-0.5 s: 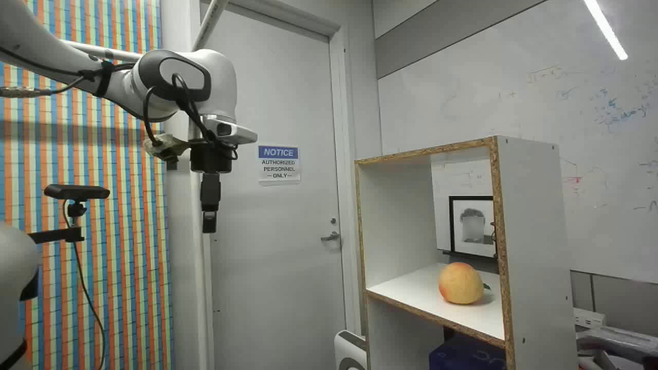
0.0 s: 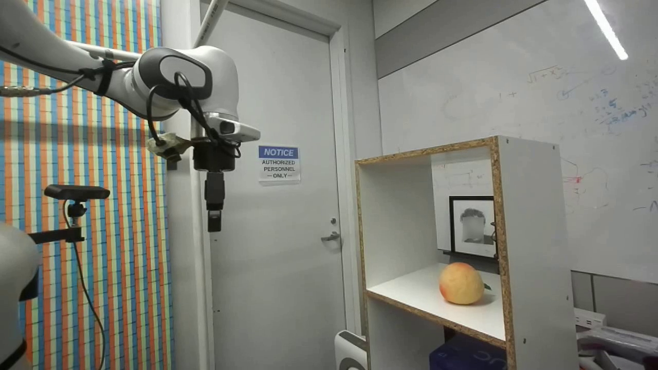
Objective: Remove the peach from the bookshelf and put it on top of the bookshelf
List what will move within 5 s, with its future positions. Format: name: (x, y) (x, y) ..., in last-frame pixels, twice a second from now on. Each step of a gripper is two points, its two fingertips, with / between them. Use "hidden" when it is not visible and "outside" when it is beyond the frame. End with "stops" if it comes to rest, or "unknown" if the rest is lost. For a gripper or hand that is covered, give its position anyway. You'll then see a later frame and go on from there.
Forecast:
yellow-red peach: (461, 284) (461, 284) (461, 284) (461, 284) (461, 284) (461, 284) (461, 284) (461, 284) (471, 283) stops
gripper: (216, 231)/(215, 227) (278, 245)/(274, 232) (357, 279)/(344, 255) (406, 292)/(385, 268) (444, 293)/(421, 269) (455, 291)/(435, 265) (453, 283)/(435, 258) (447, 299)/(431, 273) (462, 301)/(444, 275) (480, 296)/(460, 268) (483, 306)/(464, 278)

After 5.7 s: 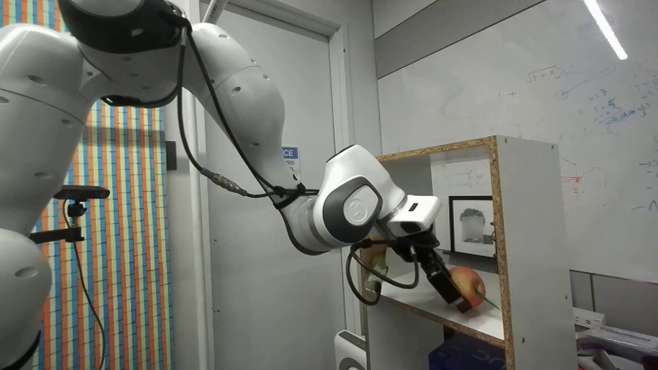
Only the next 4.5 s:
yellow-red peach: (464, 289) (417, 289) (370, 221) (379, 167) (407, 124) (428, 127) (428, 134) (424, 136) (421, 136) (418, 137)
gripper: (465, 307)/(451, 284) (419, 314)/(407, 291) (374, 240)/(365, 228) (356, 141)/(351, 136) (404, 120)/(398, 114) (430, 139)/(424, 129) (433, 145)/(427, 133) (407, 133)/(401, 123) (375, 134)/(371, 126) (330, 165)/(328, 161)

